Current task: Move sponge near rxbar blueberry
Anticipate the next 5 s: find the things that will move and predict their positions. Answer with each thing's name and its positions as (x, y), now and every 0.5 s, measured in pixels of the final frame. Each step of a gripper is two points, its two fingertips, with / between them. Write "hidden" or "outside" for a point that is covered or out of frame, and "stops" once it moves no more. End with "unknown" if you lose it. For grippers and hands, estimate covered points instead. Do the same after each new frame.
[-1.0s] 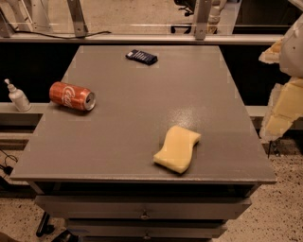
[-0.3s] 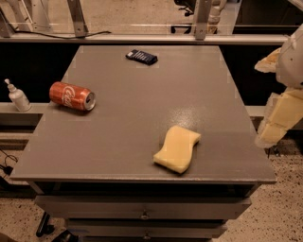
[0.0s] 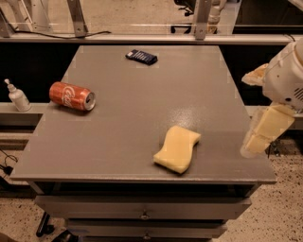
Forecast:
yellow sponge: (177, 149) (177, 149) (176, 149) (175, 150) (174, 150) (172, 151) (179, 145) (188, 135) (197, 124) (197, 113) (199, 92)
robot gripper: (247, 153)/(243, 80) (221, 163)/(220, 92) (205, 168)/(205, 105) (192, 171)/(195, 117) (179, 174)/(184, 130) (177, 173)/(182, 130) (184, 166)/(188, 125) (194, 155)/(198, 115) (203, 144)/(207, 104) (202, 132)/(207, 94) (202, 110)/(208, 76)

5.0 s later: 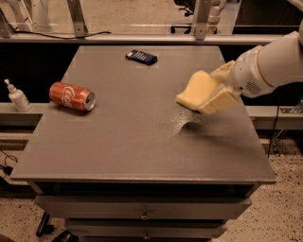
yellow sponge: (199, 92) (202, 71) (202, 64) (190, 61) (178, 57) (169, 54) (165, 55) (164, 55) (164, 53) (162, 61) (162, 61)
robot gripper: (202, 110)/(208, 76) (202, 88)/(211, 57) (203, 80)/(212, 51) (191, 78)/(199, 49) (178, 72)/(187, 45) (170, 69)/(178, 43) (166, 68)/(174, 43) (165, 68)/(172, 43) (164, 67)/(172, 42) (163, 75)/(182, 34) (168, 73)/(189, 32)

